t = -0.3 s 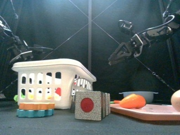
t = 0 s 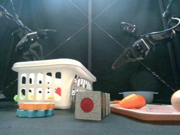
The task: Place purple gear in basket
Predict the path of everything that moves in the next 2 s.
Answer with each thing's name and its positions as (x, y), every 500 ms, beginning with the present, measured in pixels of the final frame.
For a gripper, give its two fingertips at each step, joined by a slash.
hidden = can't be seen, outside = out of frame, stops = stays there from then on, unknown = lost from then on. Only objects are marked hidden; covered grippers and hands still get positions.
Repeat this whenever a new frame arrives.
left gripper: (34, 67)/(43, 65) (52, 72)/(62, 69) (69, 78)/(78, 75) (76, 88)/(83, 85) (77, 88)/(82, 86)
right gripper: (114, 69)/(112, 67) (115, 67)/(113, 65) (116, 65)/(115, 63) stops

